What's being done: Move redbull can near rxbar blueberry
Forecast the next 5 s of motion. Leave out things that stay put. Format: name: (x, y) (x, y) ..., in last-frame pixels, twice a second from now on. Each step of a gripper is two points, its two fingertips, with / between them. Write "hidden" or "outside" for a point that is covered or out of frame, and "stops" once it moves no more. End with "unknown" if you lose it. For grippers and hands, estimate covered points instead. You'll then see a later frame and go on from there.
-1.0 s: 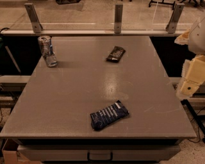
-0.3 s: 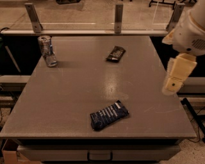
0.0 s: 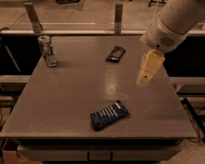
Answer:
Red Bull can: (48, 51) (48, 51) (48, 51) (48, 51) (48, 51) (48, 51) (49, 51) (56, 50) (71, 48) (88, 58) (101, 65)
robot gripper: (140, 85)/(141, 39) (116, 74)/(120, 33) (107, 70)/(114, 32) (90, 64)/(98, 29) (63, 57)/(70, 25) (48, 59)/(55, 31) (44, 56)/(49, 39) (49, 51)/(53, 43) (64, 48)/(69, 41) (80, 58)/(85, 49) (93, 67)/(98, 57)

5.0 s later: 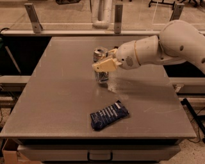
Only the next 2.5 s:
Red Bull can: (101, 65) (105, 71) (108, 77) (110, 81) (110, 81) (109, 82)
robot gripper: (93, 67)/(98, 57) (96, 73)/(102, 62) (100, 80)/(105, 66) (106, 87)/(112, 69) (117, 95)/(126, 67) (129, 103)/(140, 65)

